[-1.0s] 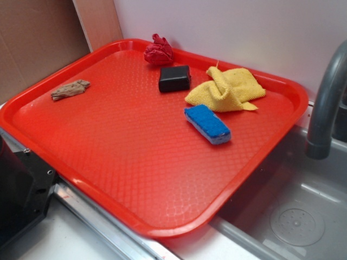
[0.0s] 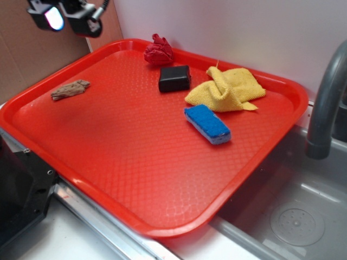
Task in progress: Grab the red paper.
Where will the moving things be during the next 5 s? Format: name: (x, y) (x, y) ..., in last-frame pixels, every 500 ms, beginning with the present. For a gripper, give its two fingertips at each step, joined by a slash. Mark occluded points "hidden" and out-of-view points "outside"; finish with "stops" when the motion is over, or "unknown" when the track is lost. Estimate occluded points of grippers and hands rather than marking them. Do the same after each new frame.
crumpled red paper: (158, 51) (158, 51) (158, 51) (158, 51) (158, 51) (158, 51) (158, 51) (158, 50) (157, 50) (133, 35) (92, 10)
robot's right gripper: (62, 21)/(94, 24) (113, 31)/(142, 35) (130, 46)/(158, 48) (138, 55)/(165, 60) (138, 52)/(165, 56) (142, 52)/(169, 56) (149, 47)/(176, 49) (154, 49)/(174, 51) (154, 50)/(173, 52) (147, 55)/(166, 58) (89, 2)/(107, 3)

